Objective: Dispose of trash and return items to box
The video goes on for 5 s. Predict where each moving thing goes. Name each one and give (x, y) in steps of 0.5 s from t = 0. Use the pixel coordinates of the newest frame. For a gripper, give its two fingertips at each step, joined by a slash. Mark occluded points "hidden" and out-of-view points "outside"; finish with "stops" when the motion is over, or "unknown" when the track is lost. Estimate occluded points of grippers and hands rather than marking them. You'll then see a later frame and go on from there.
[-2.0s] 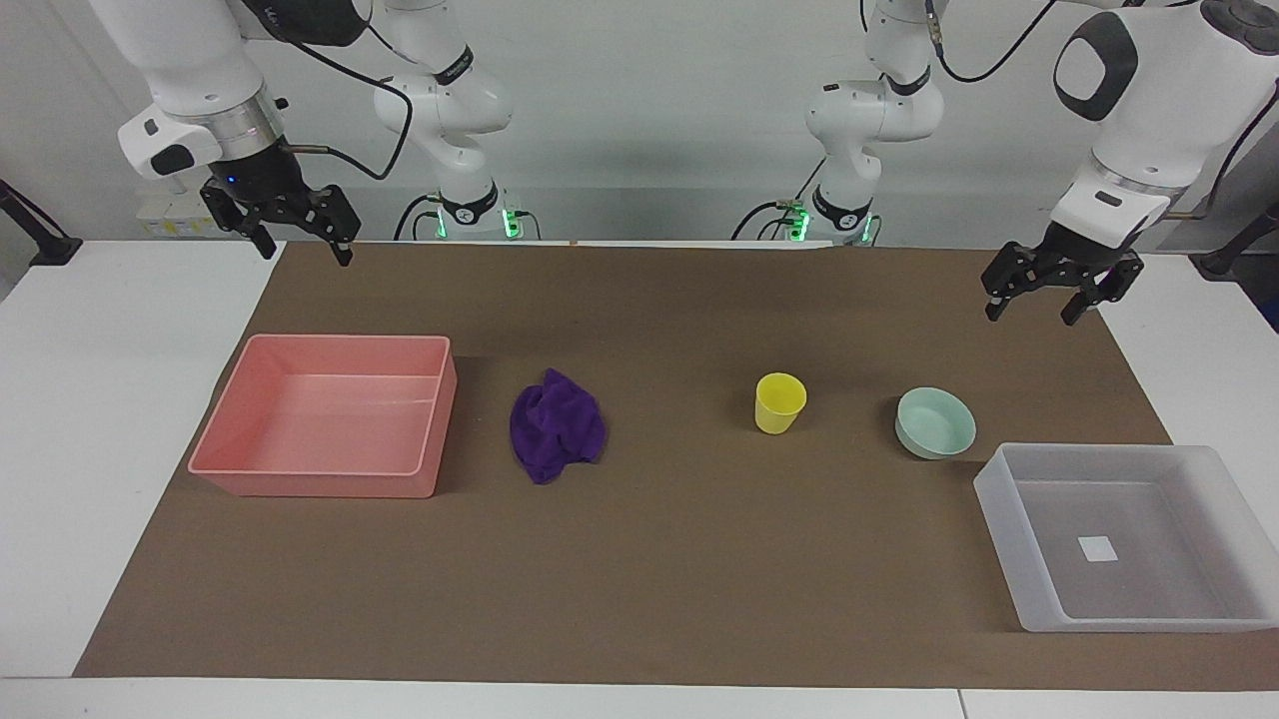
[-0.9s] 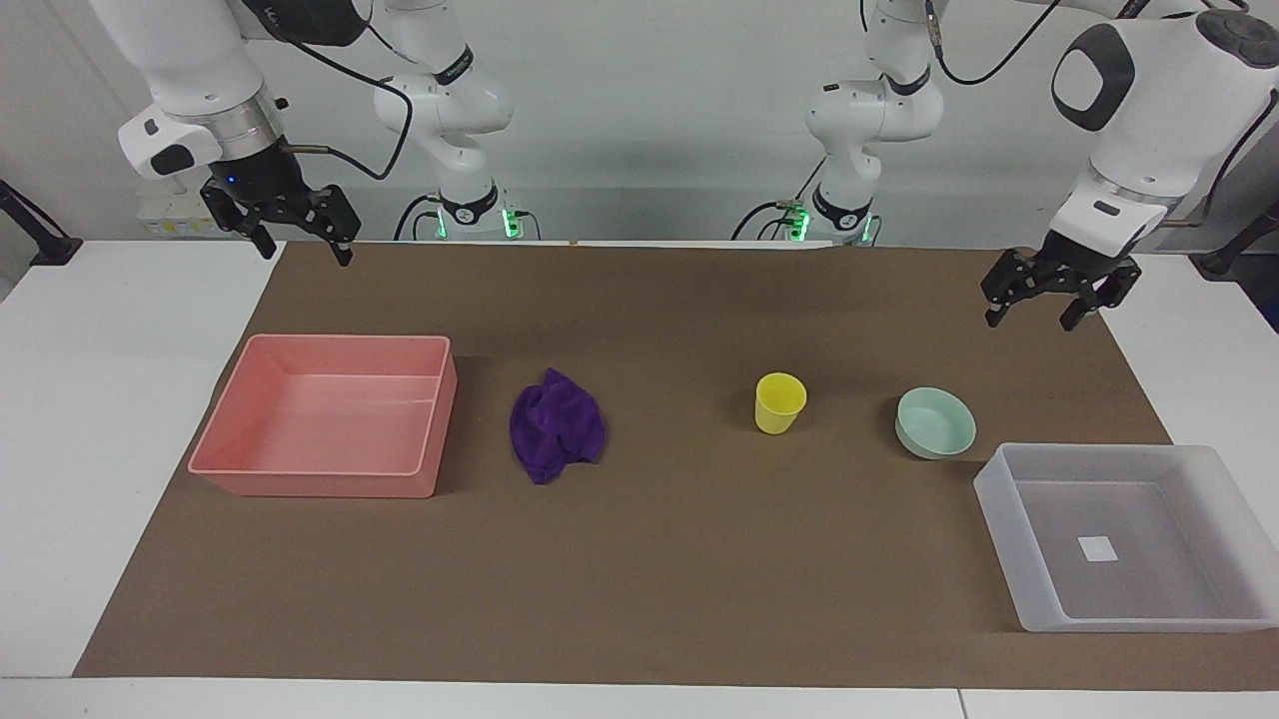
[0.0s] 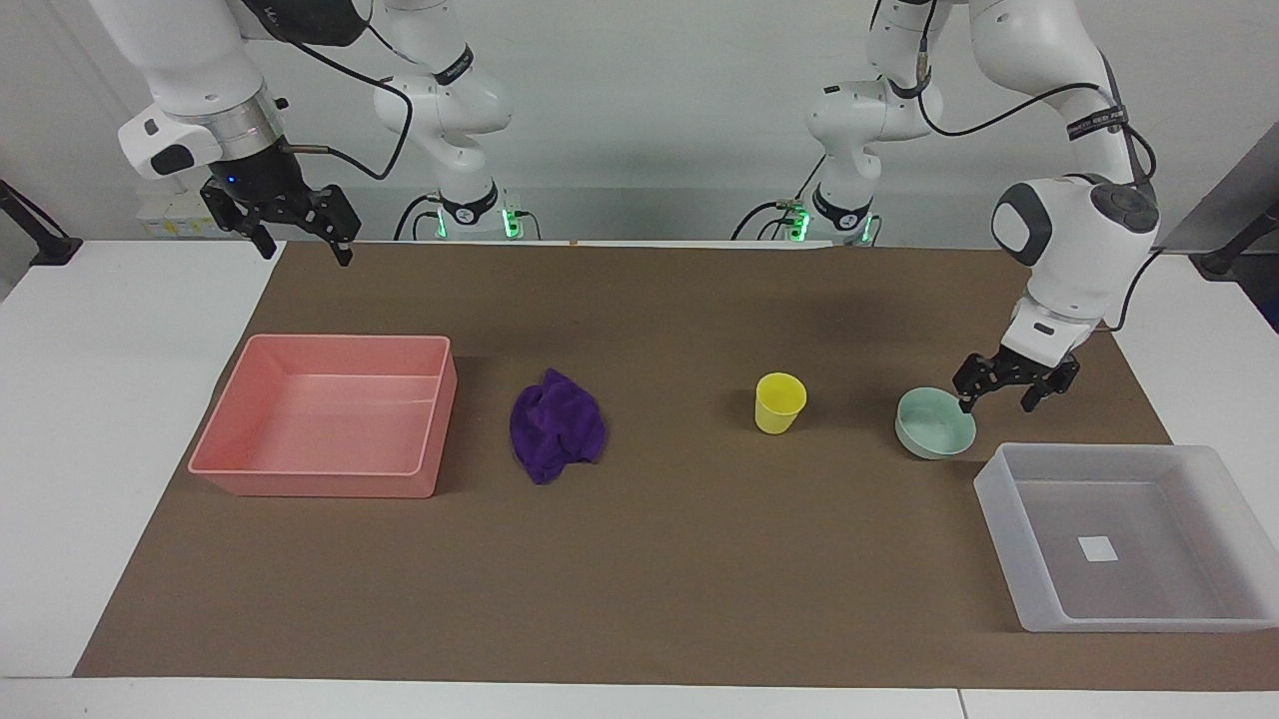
green bowl: (935, 423) (935, 423) (935, 423) (955, 423) (1022, 446) (1099, 493) (1128, 536) (1104, 538) stops
purple cloth: (556, 425) (556, 425) (556, 425) (556, 425) (556, 425) (556, 425) (555, 426) (553, 427) (531, 419) (463, 394) (368, 379)
robot's left gripper: (969, 409)/(1026, 408) (946, 428)/(1000, 426) (941, 431)/(978, 430) (977, 427)/(979, 427) (1048, 434)/(1050, 434) (1143, 494)/(1145, 494) (1166, 530)/(1168, 530) (1134, 532)/(1135, 532) (1137, 527)/(1153, 523) (1117, 505)/(1163, 500) (982, 443)/(1047, 446)
robot's right gripper: (272, 249)/(343, 257) (274, 250)/(345, 257) (295, 264)/(364, 267) (372, 316)/(439, 315) (442, 373)/(505, 368) (492, 415)/(550, 408) (517, 428)/(570, 419) (531, 423)/(554, 420) (531, 405)/(534, 405) (449, 363)/(452, 363) (350, 351)/(353, 351)

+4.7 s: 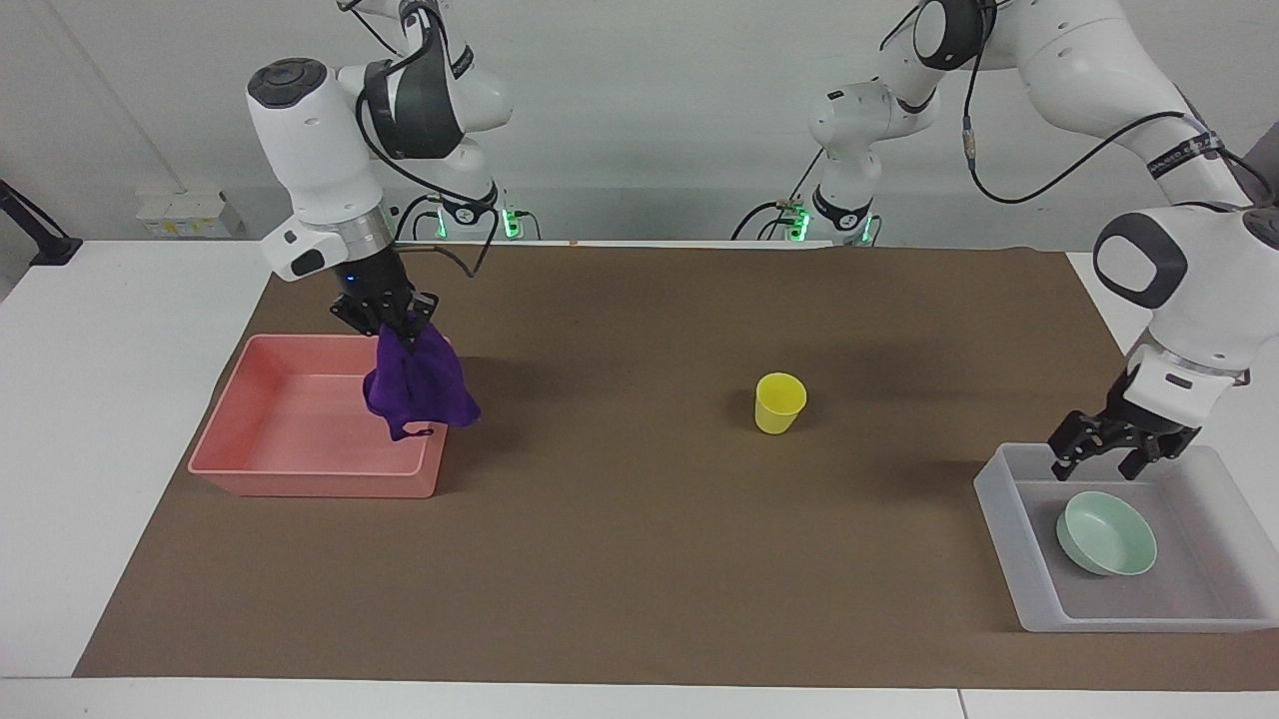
purple cloth: (418, 379) (322, 379) (325, 396) (345, 417) (356, 421) stops
yellow cup: (779, 401) (779, 401) (779, 401) (779, 401) (784, 405) (865, 410) (970, 420) (1076, 449) (1114, 483) (1113, 500) (1102, 504)
robot's left gripper: (1066, 476)/(1126, 474) (891, 424)/(952, 426) (794, 409)/(850, 412) (783, 404)/(826, 408) (802, 411)/(804, 411) (867, 413)/(868, 413) (1004, 415)/(1005, 415) (1111, 446)/(1113, 446) (1154, 482)/(1156, 482) (1146, 501)/(1147, 501) (1122, 502)/(1131, 501)
robot's right gripper: (404, 352)/(408, 353) (304, 348)/(307, 348) (300, 368)/(304, 368) (330, 396)/(333, 396) (323, 407)/(354, 409) (316, 404)/(374, 407) (323, 370)/(383, 375) (284, 298)/(350, 304) (260, 243)/(330, 250) stops

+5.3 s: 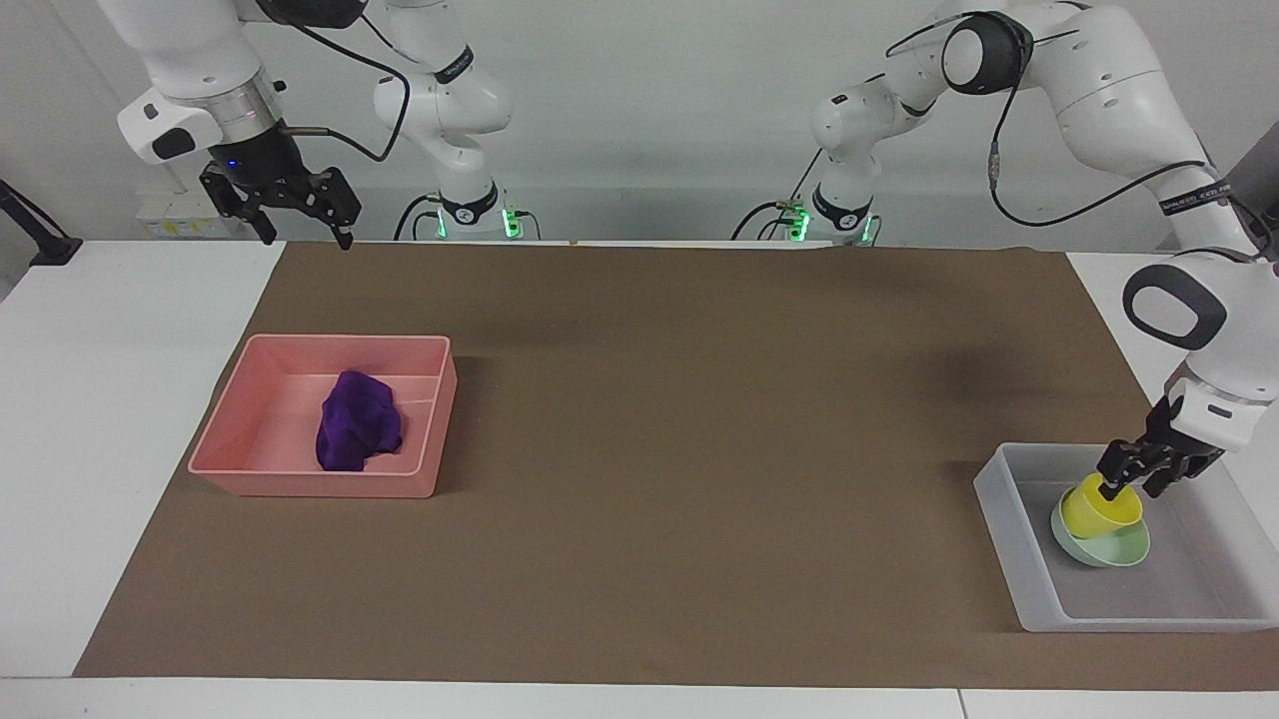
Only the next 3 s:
robot's left gripper: (1113, 496)/(1150, 493) (1053, 427)/(1120, 432) (947, 344)/(1015, 354) (937, 300)/(1010, 309) (946, 299)/(1019, 307) (952, 297)/(1025, 305) (970, 275)/(1043, 282)

